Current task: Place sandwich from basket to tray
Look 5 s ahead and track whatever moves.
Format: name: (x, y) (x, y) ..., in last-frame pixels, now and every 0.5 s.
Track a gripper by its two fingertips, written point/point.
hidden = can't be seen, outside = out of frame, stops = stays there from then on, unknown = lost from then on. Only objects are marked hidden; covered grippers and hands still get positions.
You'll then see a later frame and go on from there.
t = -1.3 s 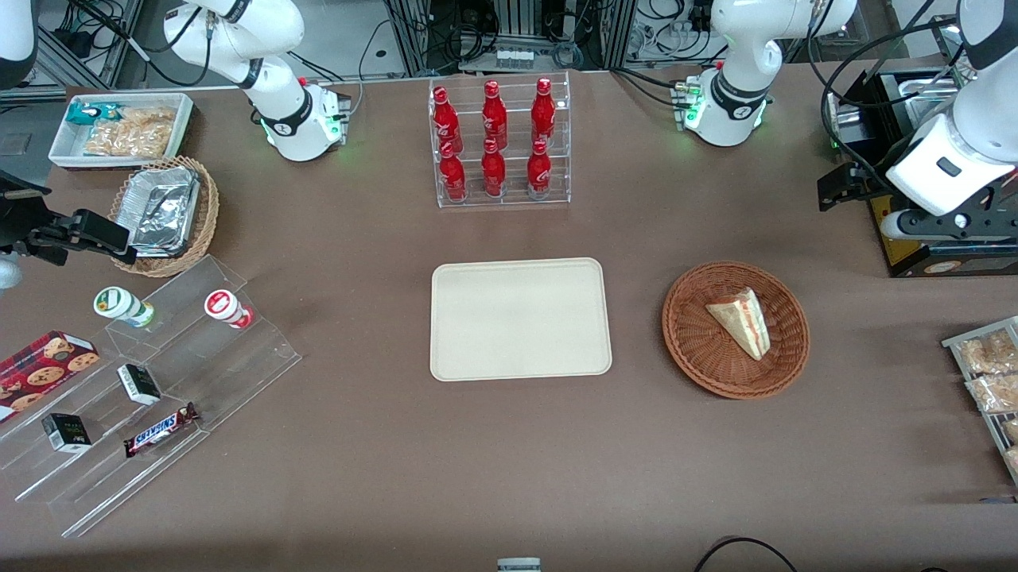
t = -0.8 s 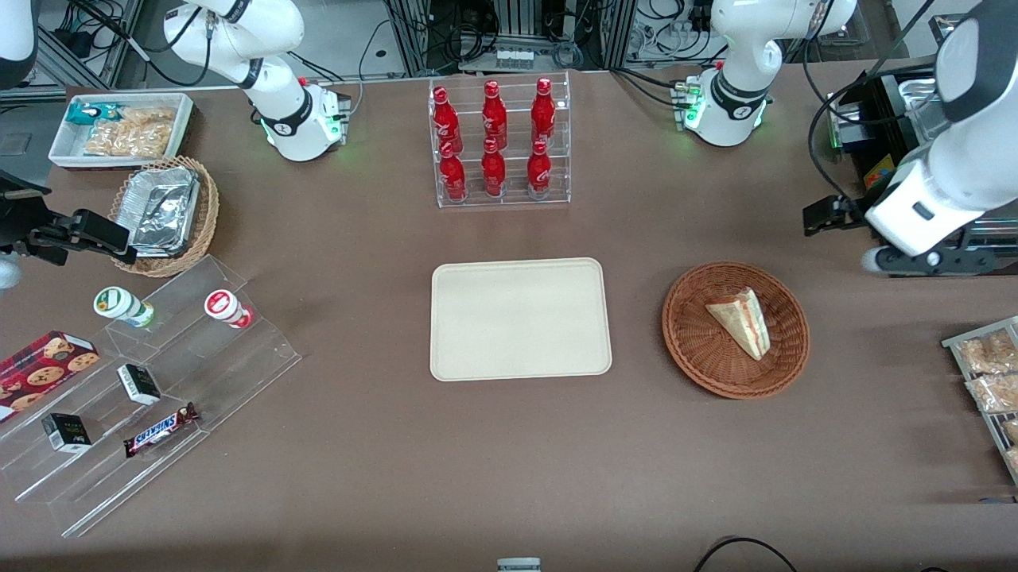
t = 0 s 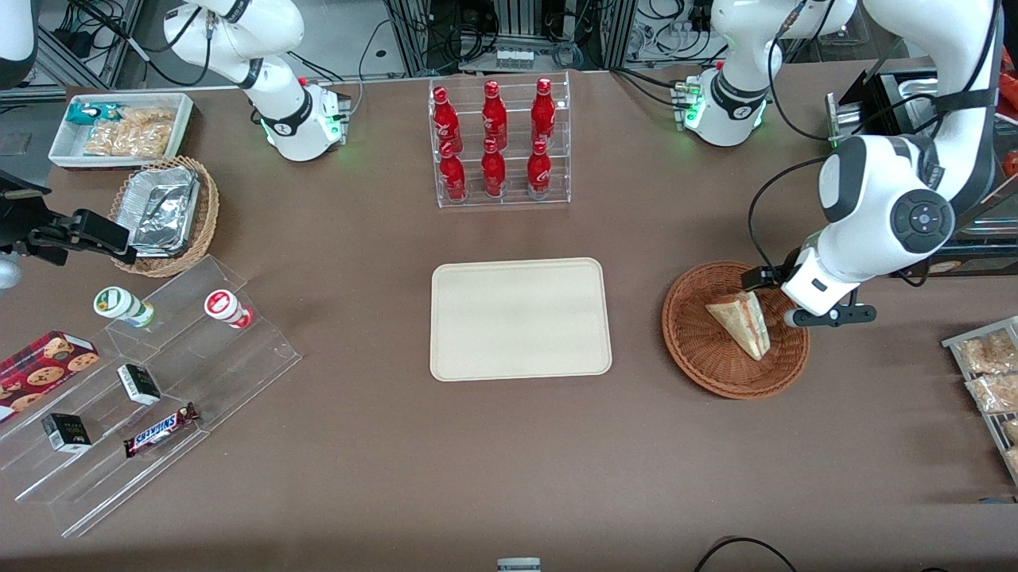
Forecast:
wrapped triangular sandwich: (741, 323) (741, 323) (741, 323) (740, 328) (686, 334) (598, 329) (538, 321) (521, 319) stops
gripper: (748, 288)/(795, 284) (735, 314)/(770, 295) (731, 320)/(755, 294) (736, 313)/(746, 305) (685, 314)/(692, 313) (577, 308)/(583, 306) (535, 300)/(541, 299) (517, 300)/(526, 298) (516, 309)/(554, 298) (589, 324)/(633, 305) (697, 301)/(748, 288)

